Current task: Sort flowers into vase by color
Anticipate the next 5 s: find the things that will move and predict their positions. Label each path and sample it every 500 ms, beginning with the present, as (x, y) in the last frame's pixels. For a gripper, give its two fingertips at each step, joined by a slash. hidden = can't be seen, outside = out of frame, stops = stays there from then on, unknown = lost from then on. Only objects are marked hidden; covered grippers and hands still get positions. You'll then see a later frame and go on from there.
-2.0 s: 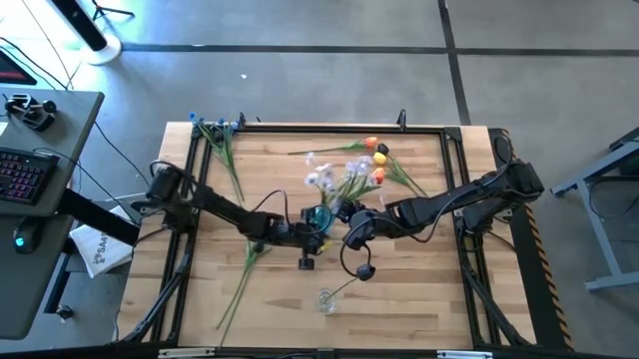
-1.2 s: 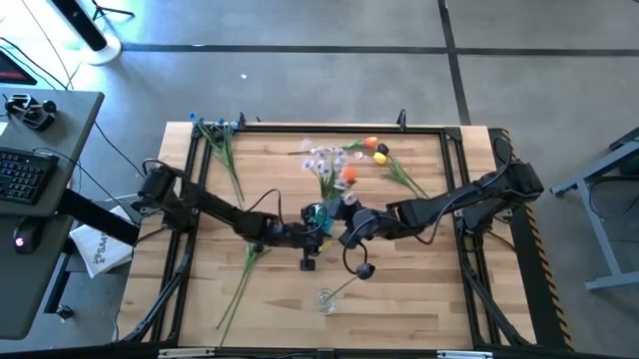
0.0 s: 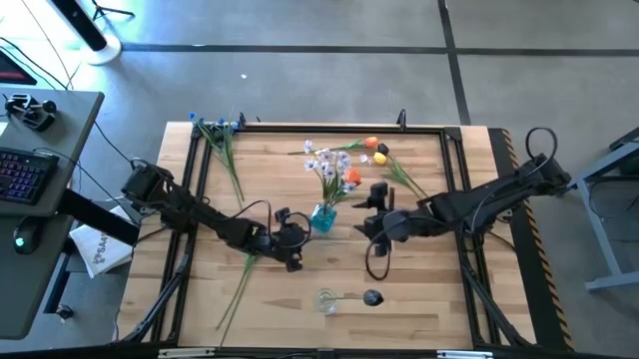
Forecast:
blue glass vase: (323, 218) (323, 218) (323, 217) (323, 211) (323, 204) (323, 196) stops
white flower bunch: (329, 175) (329, 175) (311, 190) (308, 185) (309, 174) (310, 164) stops
orange tulip: (339, 192) (339, 191) (326, 193) (323, 185) (324, 175) (326, 165) (332, 162) stops
robot's left gripper: (308, 232)/(309, 237) (308, 224)/(309, 228) (312, 222)/(313, 227) (313, 220)/(315, 225) (314, 210)/(316, 214) (312, 206)/(314, 210) (304, 212)/(306, 216) (302, 216)/(304, 221) (298, 218)/(300, 222) (298, 218)/(300, 222) (284, 199)/(286, 204)
robot's right gripper: (356, 225)/(354, 207) (354, 230)/(357, 211) (333, 236)/(337, 212) (327, 232)/(332, 209) (327, 219)/(333, 196) (330, 210)/(336, 188) (354, 208)/(361, 187) (385, 209)/(391, 191) (399, 189)/(408, 178) (400, 171)/(408, 165) (401, 170)/(408, 166)

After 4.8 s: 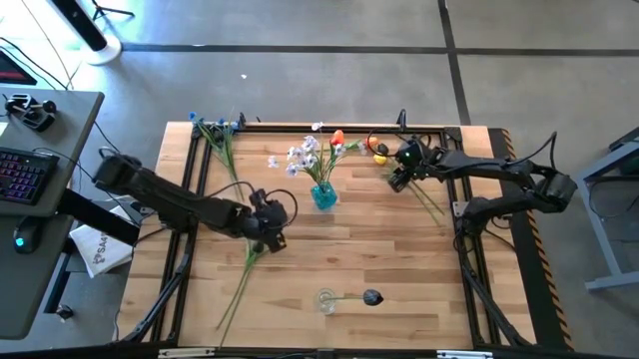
black tulip: (408, 177) (409, 177) (411, 168) (400, 152) (435, 223) (384, 256) (354, 262) (331, 268) (332, 271) (333, 274) (334, 276)
robot's left gripper: (285, 211)/(287, 216) (289, 205)/(292, 210) (291, 214)/(293, 219) (290, 213)/(292, 218) (290, 226)/(293, 231) (294, 224)/(296, 229) (293, 224)/(296, 229) (293, 224)/(296, 229) (293, 224)/(296, 229) (294, 225)/(296, 229) (291, 220)/(293, 224)
robot's right gripper: (396, 173)/(403, 167) (397, 170)/(403, 166) (404, 158)/(404, 158) (396, 148)/(396, 148) (448, 221)/(447, 221) (386, 258)/(386, 258) (355, 277)/(355, 277) (329, 269)/(328, 268) (331, 281)/(320, 266) (344, 275)/(329, 252) (361, 231)/(362, 210)

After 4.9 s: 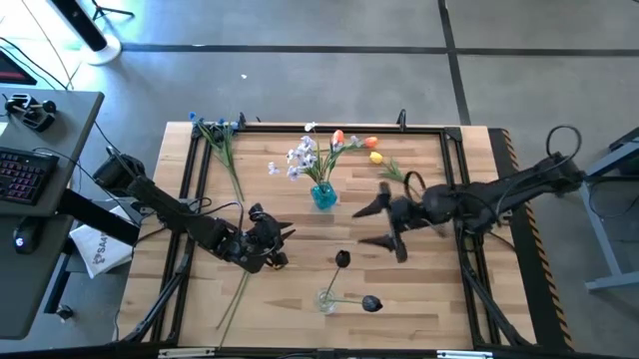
blue flower bunch: (225, 152) (225, 152) (225, 152) (225, 152) (225, 152) (225, 153) (226, 153) (229, 153) (246, 152) (255, 158) (255, 159)
black tulip: (231, 168) (231, 168) (231, 168) (231, 168) (231, 168) (231, 169) (231, 169) (233, 168) (241, 169) (249, 174) (248, 176)
robot's left gripper: (292, 223)/(295, 228) (239, 188)/(244, 189) (223, 178)/(234, 179) (223, 166)/(234, 167) (221, 169)/(232, 169) (227, 184)/(234, 185) (226, 164)/(234, 164) (229, 167)/(235, 168) (241, 170)/(242, 170) (241, 166)/(248, 168) (237, 179)/(245, 181)
robot's right gripper: (358, 240)/(354, 217) (366, 220)/(375, 205) (355, 231)/(363, 215) (351, 231)/(358, 215) (349, 232)/(357, 216) stops

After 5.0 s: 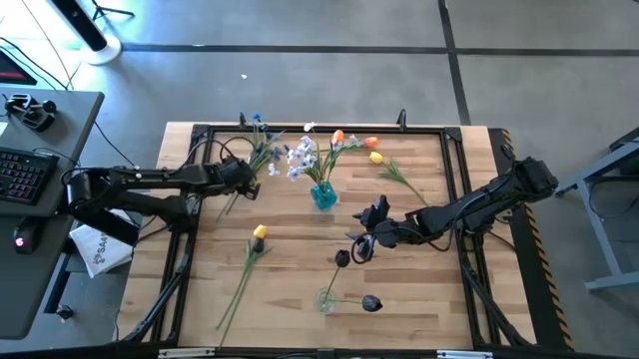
blue flower bunch: (255, 159) (251, 154) (260, 150) (266, 156) stops
robot's left gripper: (237, 179)/(245, 181) (240, 182)/(242, 182) (254, 167)/(255, 168) (239, 172)/(246, 176) (246, 181)/(251, 184) (246, 180)/(250, 183) (250, 175)/(253, 176) (232, 188)/(238, 190) (230, 184)/(235, 186) (245, 183)/(249, 185) (238, 169)/(242, 171)

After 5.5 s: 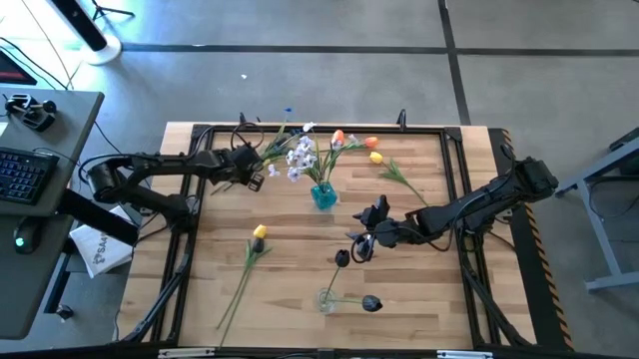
black tulip: (334, 276) (334, 276) (334, 276) (334, 276) (334, 276) (334, 276) (334, 276) (334, 276) (334, 276) (343, 288) hidden
blue flower bunch: (266, 155) (266, 155) (266, 145) (269, 116) (276, 127) (222, 145) (277, 256) (343, 285) (362, 277) (405, 284) (369, 290)
black tulip: (255, 166) (256, 166) (260, 156) (264, 136) (297, 139) (290, 156) stops
robot's left gripper: (242, 172)/(246, 175) (245, 177)/(248, 179) (249, 171)/(249, 171) (259, 156)/(259, 156) (260, 166)/(260, 166) (249, 189)/(249, 189) (284, 259)/(284, 259) (336, 276)/(336, 276) (341, 266)/(341, 267) (321, 238)/(323, 252) (288, 238)/(292, 252)
robot's right gripper: (347, 233)/(354, 217) (346, 233)/(354, 218) (346, 233)/(354, 218) (346, 233)/(354, 218) (346, 233)/(354, 218) (350, 234)/(357, 217) (386, 238)/(390, 214) (351, 273)/(351, 244) (329, 277)/(329, 258) (362, 278)/(362, 278) (328, 318)/(328, 318)

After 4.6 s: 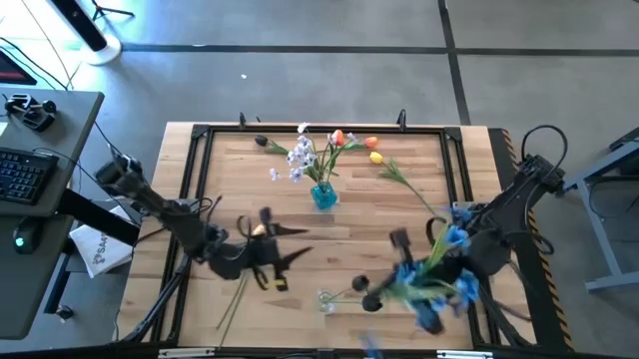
orange tulip: (332, 162) (332, 162) (332, 162) (332, 162) (332, 162) (332, 162) (332, 162) (332, 162) (332, 162) (332, 162) (324, 175)
black tulip: (345, 291) hidden hidden hidden hidden hidden hidden (334, 275) stops
blue flower bunch: (415, 286) (357, 290) (326, 294) (318, 299) stops
yellow tulip: (404, 183) (404, 183) (404, 183) (404, 183) (404, 183) (404, 183) (404, 183) (404, 183) (403, 185) (374, 178) (375, 175)
robot's left gripper: (307, 231)/(311, 245) (288, 243)/(293, 257) (287, 250)/(292, 264) (287, 249)/(291, 263) (287, 249)/(291, 263) (287, 249)/(291, 263) (287, 244)/(292, 257) (286, 243)/(291, 257) (288, 238)/(293, 251) (287, 239)/(292, 252) (281, 235)/(287, 247)
robot's right gripper: (371, 299)/(371, 298) (323, 318)/(323, 318) (314, 307)/(314, 307) (314, 306)/(311, 301) (328, 304)/(318, 283) (363, 275)/(355, 251) (394, 189)/(403, 175) (389, 176)/(398, 167) (396, 187)/(402, 180) (369, 177)/(369, 177) (377, 176)/(377, 175)

